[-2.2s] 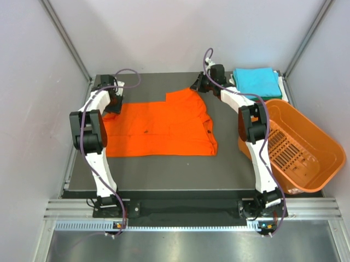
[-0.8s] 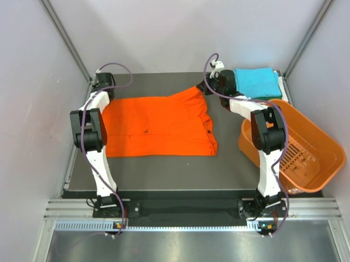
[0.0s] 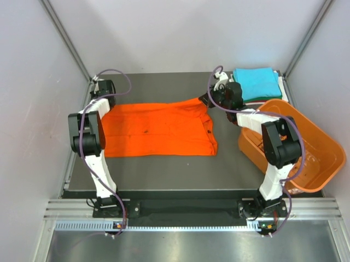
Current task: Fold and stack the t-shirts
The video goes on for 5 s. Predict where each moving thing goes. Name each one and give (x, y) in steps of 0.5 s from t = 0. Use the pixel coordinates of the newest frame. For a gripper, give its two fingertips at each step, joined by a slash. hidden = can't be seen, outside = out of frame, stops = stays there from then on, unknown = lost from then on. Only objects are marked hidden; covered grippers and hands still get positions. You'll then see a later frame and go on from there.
orange t-shirt: (157, 129) (154, 135) stops
robot's left gripper: (91, 111)/(92, 111) (86, 121)/(90, 121) (85, 122)/(90, 121) (86, 131)/(90, 127) (96, 125)/(99, 120) (99, 127)/(102, 122) (98, 128)/(101, 124) (96, 127)/(99, 124) (95, 129)/(97, 125) stops
robot's right gripper: (199, 98)/(199, 98) (200, 112)/(200, 112) (197, 121)/(198, 121) (197, 122)/(198, 121) (194, 121)/(198, 120) (202, 130)/(206, 130) (201, 129)/(204, 129) (202, 130)/(202, 130) (200, 128)/(200, 128) stops

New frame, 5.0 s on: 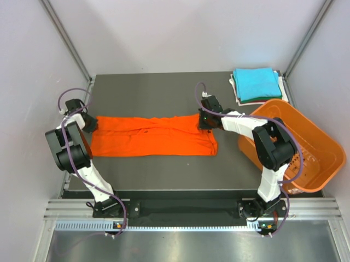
robot's left gripper: (97, 128)/(97, 128) (93, 126)/(93, 126) (93, 128)/(93, 128) (94, 131)/(94, 131) (94, 133)/(94, 133) (92, 129)/(96, 125) (108, 127)/(112, 123) stops
robot's right gripper: (199, 127)/(199, 127) (202, 123)/(202, 123) (204, 125)/(204, 125) (204, 131)/(204, 131) (204, 131)/(204, 131) (200, 127)/(205, 126) (195, 121)/(201, 118) (199, 125)/(203, 123) (199, 126)/(203, 125) (199, 125)/(199, 125) (192, 135)/(192, 135)

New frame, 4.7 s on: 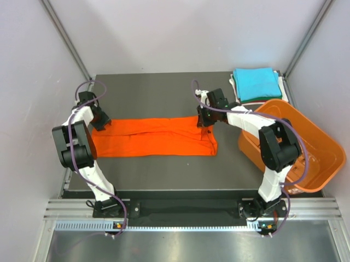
robot's left gripper: (106, 128)/(110, 125) (112, 127)/(117, 123) (122, 129)/(126, 125) (123, 131)/(127, 127) (122, 132)/(126, 128) stops
robot's right gripper: (198, 126)/(198, 126) (188, 147)/(188, 147) (186, 143)/(189, 140) (175, 134)/(181, 129) (172, 134)/(177, 129) (172, 133)/(176, 129) (169, 136)/(172, 133) (173, 133)/(178, 129) (176, 137)/(180, 132) (175, 138)/(179, 134) (167, 146)/(171, 142)

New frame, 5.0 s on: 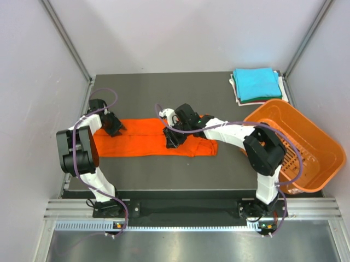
orange t-shirt: (154, 137) (154, 137) (154, 137) (155, 136) (156, 131) (157, 127) (159, 124) stops
robot's left gripper: (122, 133)/(126, 129) (124, 131)/(128, 127) (116, 125)/(120, 121) (109, 123)/(114, 119) (107, 123)/(111, 119) (116, 131)/(121, 127) (123, 139)/(126, 134) (118, 142)/(122, 137) (115, 144)/(119, 139) stops
robot's right gripper: (167, 146)/(171, 142) (185, 124)/(189, 123) (203, 115)/(207, 114) (210, 114)/(210, 114) (205, 102)/(205, 102) (198, 82)/(203, 82) (208, 88)/(214, 91) (216, 106)/(221, 110) (215, 115)/(220, 119) (213, 116)/(218, 120) (213, 118)/(218, 122)

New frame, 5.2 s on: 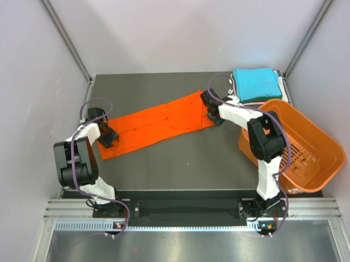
orange t-shirt: (159, 124) (159, 123) (165, 120) (169, 114) (169, 114) (169, 114) (169, 114) (169, 114) (169, 114) (169, 114) (171, 116)
robot's left gripper: (113, 145)/(117, 140) (111, 143)/(116, 138) (118, 140)/(124, 136) (119, 142)/(127, 137) (115, 136)/(122, 131) (106, 115)/(112, 109) (112, 117)/(116, 111) (113, 118)/(117, 113) (113, 119)/(118, 113) stops
robot's right gripper: (214, 119)/(218, 122) (217, 119)/(217, 119) (220, 101)/(220, 101) (216, 84)/(217, 84) (212, 85)/(220, 89) (175, 132)/(184, 139) (152, 155)/(159, 160) (146, 161)/(152, 165) (148, 160)/(153, 165) (145, 161)/(148, 163) (155, 164)/(155, 164)

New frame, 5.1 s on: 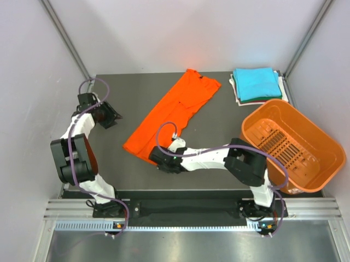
orange t-shirt: (172, 116) (183, 129) (189, 135) (190, 135) stops
robot's left gripper: (118, 122)/(122, 117) (139, 147)/(145, 144) (152, 156)/(157, 154) (161, 169)/(162, 168) (171, 177)/(171, 177) (170, 180)/(170, 180) (169, 181)/(169, 181) (169, 177)/(171, 177) (170, 178)/(171, 178) (171, 180)/(172, 180) (170, 183)/(172, 182)
robot's right gripper: (161, 165)/(161, 165) (201, 182)/(201, 182) (213, 184)/(215, 184) (193, 181)/(193, 181) (193, 184)/(194, 184) (184, 185)/(188, 185) (185, 187)/(185, 187) (185, 187)/(185, 187) (188, 187)/(188, 187) (190, 188)/(190, 188) (192, 189)/(192, 189)

